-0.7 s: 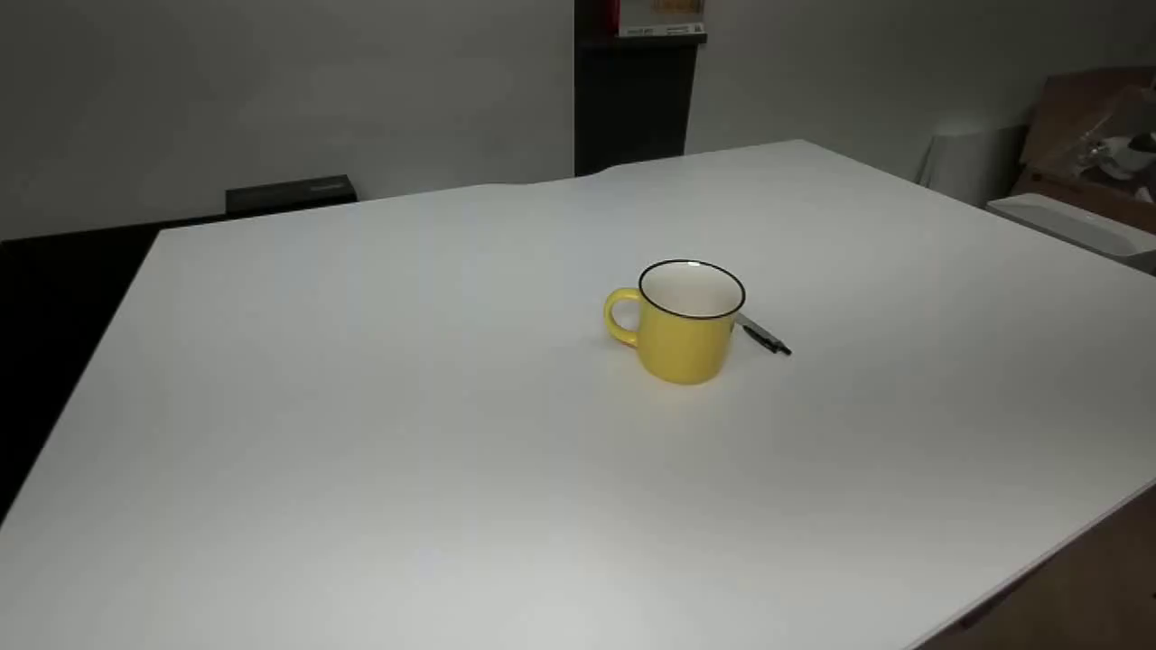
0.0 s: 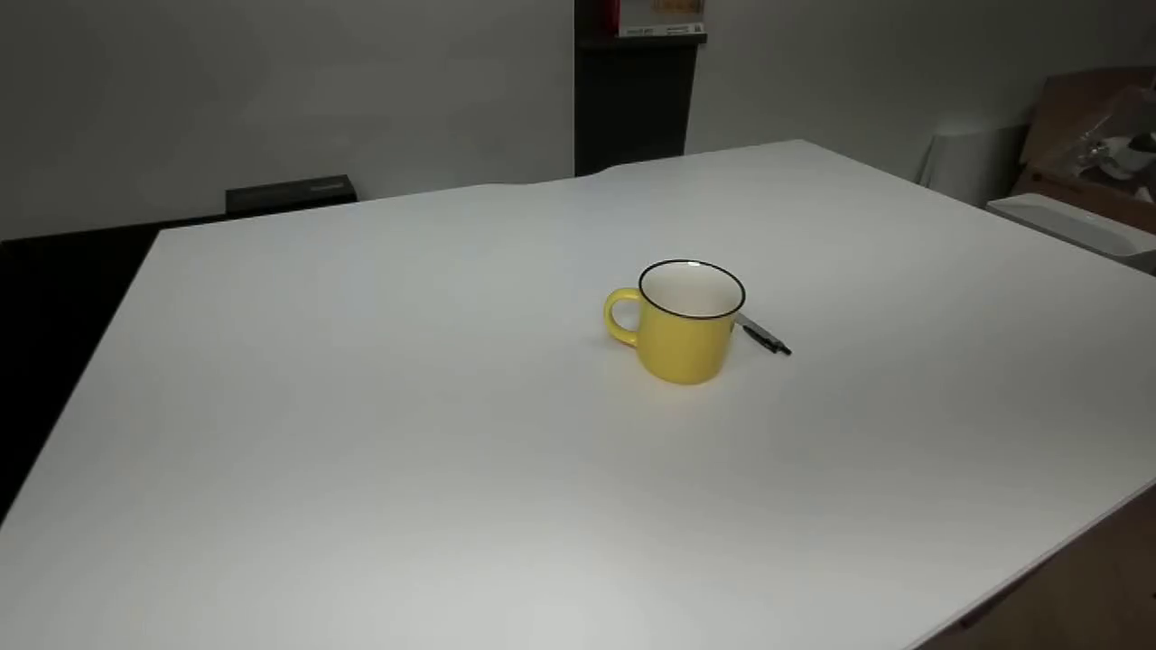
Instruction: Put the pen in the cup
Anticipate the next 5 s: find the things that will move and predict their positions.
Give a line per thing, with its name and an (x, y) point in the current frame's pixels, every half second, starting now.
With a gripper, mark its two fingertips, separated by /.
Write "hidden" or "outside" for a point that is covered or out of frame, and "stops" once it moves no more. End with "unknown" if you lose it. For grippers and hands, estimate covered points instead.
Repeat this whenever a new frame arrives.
gripper: outside outside (1083, 35)/(1048, 48) (926, 174)/(871, 202) (913, 177)/(853, 206) (902, 192)/(826, 215) (841, 277)/(764, 301) (804, 305)/(738, 327) (828, 290)/(770, 311) (831, 288)/(774, 311) (810, 289)/(757, 313)

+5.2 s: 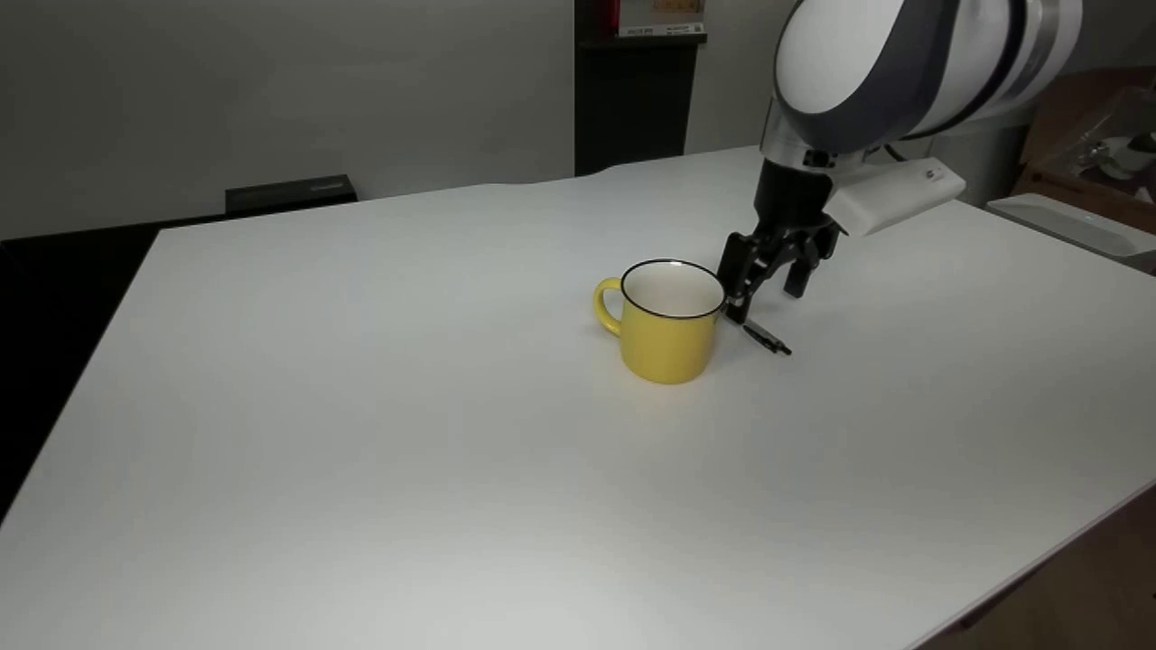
black and silver pen: (742, 320) (746, 319) (750, 314) (756, 289) (761, 264) (767, 240) (766, 221) (730, 241) (698, 256) (688, 272) (692, 311)
gripper: (792, 293)/(740, 318) (749, 297)/(717, 313) (735, 305)/(728, 309) (738, 284)/(730, 287) (743, 226)/(736, 229) (750, 225)/(740, 227) (734, 233)/(721, 234) (705, 260)/(692, 260) (684, 273)/(671, 271) (681, 272)/(659, 268) (704, 259)/(634, 245)

